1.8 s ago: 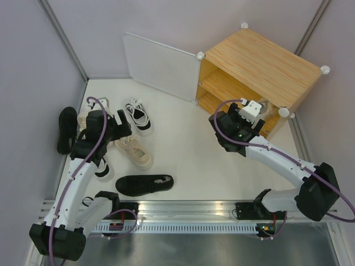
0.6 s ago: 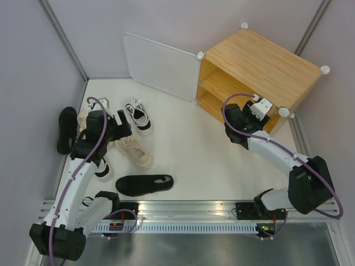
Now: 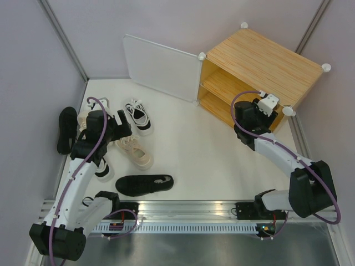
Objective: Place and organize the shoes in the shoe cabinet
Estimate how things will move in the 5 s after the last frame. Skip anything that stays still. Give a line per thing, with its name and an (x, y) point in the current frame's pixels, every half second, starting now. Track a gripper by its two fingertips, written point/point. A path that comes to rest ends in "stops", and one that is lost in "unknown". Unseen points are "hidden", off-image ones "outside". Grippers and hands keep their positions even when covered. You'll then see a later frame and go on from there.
robot's left gripper: (111, 130)/(130, 126) (111, 130)/(130, 126) (111, 130)/(130, 126) (111, 130)/(130, 126) (111, 130)/(130, 126) (111, 130)/(130, 126) (111, 130)/(130, 126) (111, 130)/(130, 126) (111, 130)/(130, 126) (110, 131)/(129, 126) (108, 123)/(125, 115)
robot's right gripper: (263, 111)/(274, 119) (264, 112)/(275, 119) (263, 112)/(275, 118) (265, 111)/(277, 118) (261, 112)/(277, 120) (261, 113)/(275, 121) (266, 118)/(268, 120) (273, 119)/(275, 120) (268, 118)/(275, 122) (240, 116)/(259, 118) (225, 129)/(242, 126)

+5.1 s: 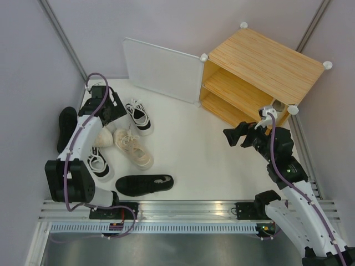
white sneaker: (107, 116) (107, 116) (108, 112) (113, 94) (154, 104) (193, 134) (201, 143) stops
robot's left gripper: (106, 121)/(122, 113) (106, 119)/(116, 113) (110, 118)/(110, 118) (108, 99)/(108, 99) (160, 106)/(160, 106) (200, 149)/(200, 149) (202, 147)/(217, 155) (176, 119)/(195, 122) (119, 121)/(138, 115) (112, 131)/(131, 126) (112, 131)/(131, 126)
robot's right gripper: (225, 130)/(241, 127) (224, 132)/(240, 128) (225, 132)/(242, 128) (227, 131)/(244, 128) (236, 130)/(255, 129) (241, 131)/(261, 131) (241, 133)/(261, 134) (232, 133)/(251, 133) (207, 153)/(223, 148) (188, 155)/(203, 148) (188, 157)/(196, 152)

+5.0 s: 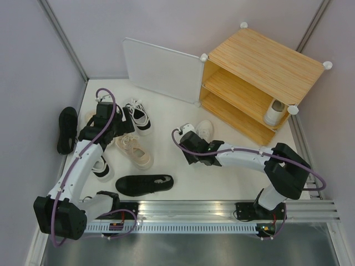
white sneaker: (201, 142) (214, 128) (228, 114) (240, 102) (246, 100) (252, 98) (258, 102) (256, 106) (257, 106) (261, 104) (264, 102)
robot's right gripper: (188, 157)/(195, 153) (196, 153)/(197, 153) (217, 119)/(217, 119) (238, 111)/(238, 111) (242, 105)/(245, 104) (238, 104)/(254, 101) (242, 103)/(259, 102) (249, 109)/(267, 115) (247, 109)/(264, 116) (245, 110)/(260, 117) (250, 108)/(263, 114)

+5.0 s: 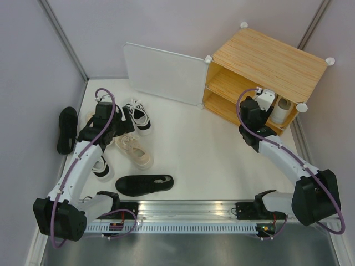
white sneaker: (264, 103) (268, 100) (271, 102) (270, 101) (271, 100) (273, 99) stops
robot's right gripper: (250, 108)/(263, 114) (255, 104)/(268, 110) (260, 107)/(273, 113) (254, 106)/(267, 110) (259, 104)/(272, 109) (262, 103)/(275, 109) (262, 105)/(275, 110) (262, 105)/(275, 111) (260, 109)/(276, 116) (262, 110)/(275, 116) (261, 109)/(274, 114)

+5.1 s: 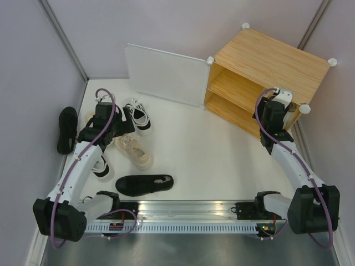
robot's right gripper: (260, 109)/(273, 113) (263, 106)/(276, 112) (264, 105)/(276, 111) (263, 108)/(278, 115) (261, 110)/(276, 117) (266, 114)/(270, 116) (269, 111)/(272, 112) (264, 110)/(271, 113) (265, 111)/(277, 116) (272, 118)/(280, 123) (282, 118)/(286, 120)

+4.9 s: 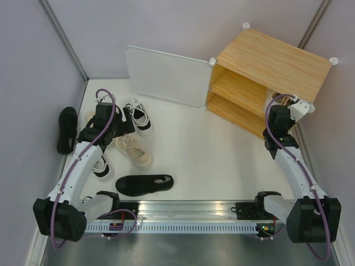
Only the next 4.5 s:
beige sneaker: (100, 129) (100, 129) (100, 129) (100, 129) (100, 129) (100, 129) (100, 129) (101, 129) (127, 125) (159, 119)
robot's left gripper: (113, 131)/(132, 126) (113, 131)/(132, 126) (113, 131)/(132, 126) (113, 131)/(132, 126) (114, 143)/(133, 137) (110, 145)/(128, 137) (86, 141)/(100, 128) (93, 139)/(99, 133) (98, 128)/(98, 128) (148, 122)/(148, 122)
robot's right gripper: (282, 118)/(285, 121) (283, 117)/(286, 119) (279, 116)/(285, 121) (262, 110)/(275, 117) (238, 117)/(255, 121) (230, 125)/(247, 126) (226, 128)/(243, 126) (226, 129)/(243, 127) (226, 129)/(243, 128) (233, 127)/(252, 127)

